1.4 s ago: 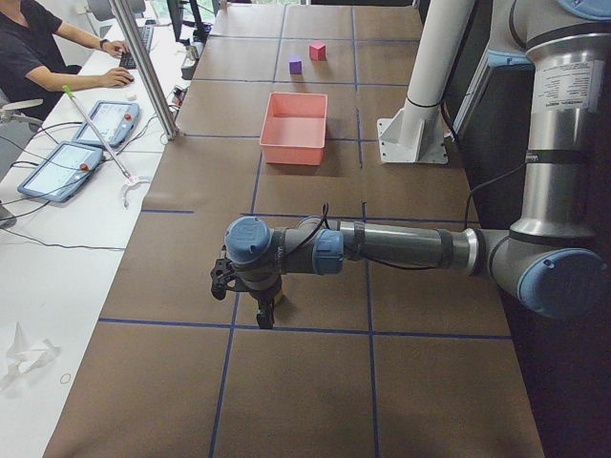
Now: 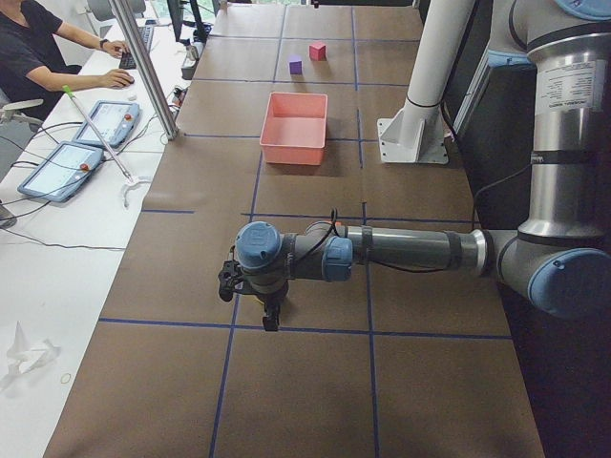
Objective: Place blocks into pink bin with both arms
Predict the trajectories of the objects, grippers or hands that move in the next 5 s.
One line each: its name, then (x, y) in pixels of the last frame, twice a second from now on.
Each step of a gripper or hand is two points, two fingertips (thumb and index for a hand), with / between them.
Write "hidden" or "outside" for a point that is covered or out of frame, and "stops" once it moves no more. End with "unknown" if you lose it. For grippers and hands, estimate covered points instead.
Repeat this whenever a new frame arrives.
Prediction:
red block: (317, 52) (317, 52) (317, 52) (317, 52) (317, 52) (317, 52) (317, 48) (316, 39) (315, 45) (316, 74) (317, 103)
left gripper: (271, 330)/(270, 321) (270, 329)/(269, 320) (269, 329)/(269, 319) (268, 328)/(268, 319) (268, 328)/(268, 318) (268, 327)/(268, 318) (270, 316)/(270, 307) (275, 290)/(275, 282) (287, 269)/(287, 261) (308, 252)/(308, 243) (328, 235)/(328, 226)
right gripper: outside outside outside (322, 44)/(320, 39) (323, 46)/(319, 41) (323, 49)/(318, 44) (323, 47)/(318, 41) (322, 39)/(317, 34) (321, 45)/(317, 40) (321, 74)/(318, 68) (320, 103)/(319, 96)
human hand on the left: (127, 74)/(134, 79) (127, 74)/(134, 79) (127, 74)/(134, 79) (122, 72)/(129, 77) (101, 63)/(108, 67) (80, 54)/(88, 57) (69, 55)/(76, 58) (69, 68)/(75, 72) (68, 77)/(74, 81) stops
human hand on the right: (121, 55)/(129, 51) (121, 55)/(129, 51) (121, 55)/(129, 51) (117, 54)/(124, 50) (97, 51)/(104, 48) (77, 47)/(84, 46) (62, 47)/(68, 49) (51, 51)/(57, 60) (48, 57)/(53, 68) (57, 68)/(63, 75) (65, 79)/(73, 81)

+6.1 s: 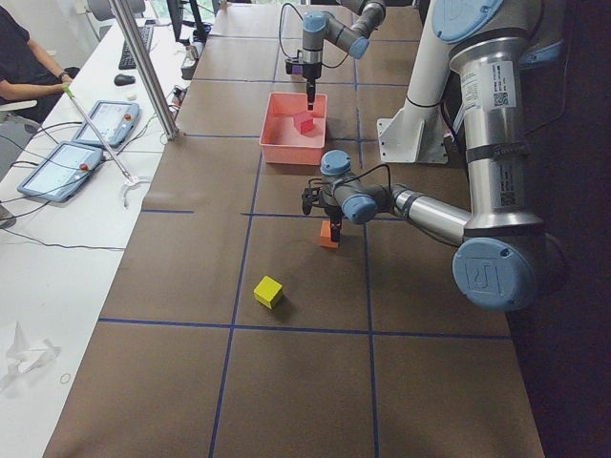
orange block: (329, 235) (322, 218) (314, 200) (306, 183) (302, 131) (302, 123) (307, 126) (312, 135) (312, 135) hidden hidden
left gripper: (335, 241)/(333, 229) (329, 225)/(326, 212) (322, 208)/(319, 196) (316, 191)/(312, 179) (310, 139)/(308, 128) (311, 128)/(308, 119) (313, 123)/(310, 114) (311, 125)/(309, 115) (303, 125)/(302, 117) (293, 163)/(291, 156) (283, 201)/(280, 195)
right gripper: (310, 110)/(310, 103) (308, 91)/(308, 84) (306, 72)/(307, 66) (304, 53)/(305, 47) (304, 49)/(304, 44) (299, 57)/(299, 51) (297, 63)/(297, 57) (296, 65)/(296, 59) (295, 65)/(295, 59) (298, 68)/(298, 62) (302, 70)/(302, 65)

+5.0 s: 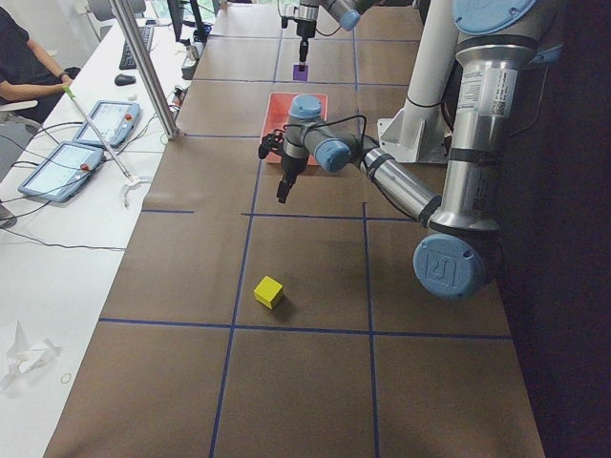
purple block: (300, 73) (303, 97) (299, 110) (293, 118) (287, 127) (284, 131) (284, 131) (284, 131) (284, 131) hidden (284, 131)
yellow block: (268, 292) (268, 292) (268, 292) (268, 292) (268, 292) (269, 293) (270, 294) (267, 260) (264, 213) (277, 148) (289, 124)
left gripper: (283, 202)/(280, 197) (272, 239)/(268, 233) (263, 271)/(257, 264) (261, 288)/(255, 280) (264, 298)/(259, 287) (262, 303)/(262, 291) (255, 304)/(264, 291) (255, 269)/(264, 256) (258, 223)/(264, 210) (273, 155)/(278, 145) (289, 132)/(290, 122)
right gripper: (302, 71)/(302, 65) (305, 95)/(305, 90) (301, 110)/(301, 104) (294, 109)/(294, 102) (288, 100)/(288, 94) (286, 86)/(287, 81) (288, 67)/(289, 63) (289, 50)/(290, 45) (291, 32)/(291, 27) (295, 24)/(295, 20) (295, 25)/(296, 21)

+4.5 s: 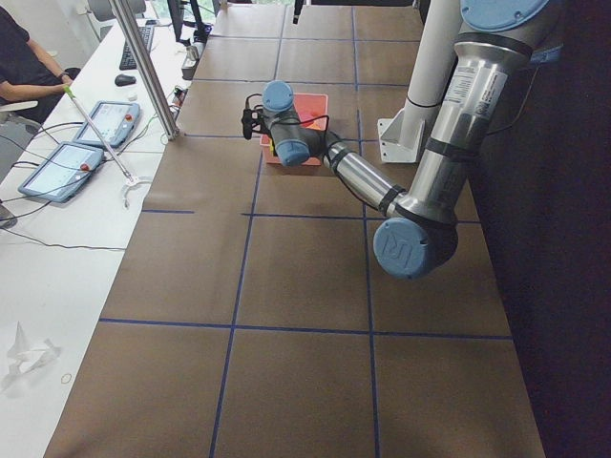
yellow block: (277, 147) (289, 124) hidden hidden hidden hidden (276, 145) stops
left gripper: (273, 155)/(278, 144) (289, 132)/(290, 121) (294, 137)/(294, 128) (293, 161)/(293, 153) (291, 184)/(291, 178) (284, 239)/(281, 234) (275, 300)/(269, 295) (281, 343)/(276, 336) (285, 351)/(283, 342) (284, 344)/(283, 335) (288, 339)/(287, 331)
human hand on the left: (67, 84)/(73, 87) (67, 84)/(73, 87) (67, 84)/(73, 87) (67, 84)/(73, 87) (67, 84)/(73, 87) (67, 84)/(73, 87) (67, 84)/(73, 87) (67, 84)/(73, 87) (65, 87)/(70, 90) (60, 93)/(65, 96) (56, 99)/(60, 102)

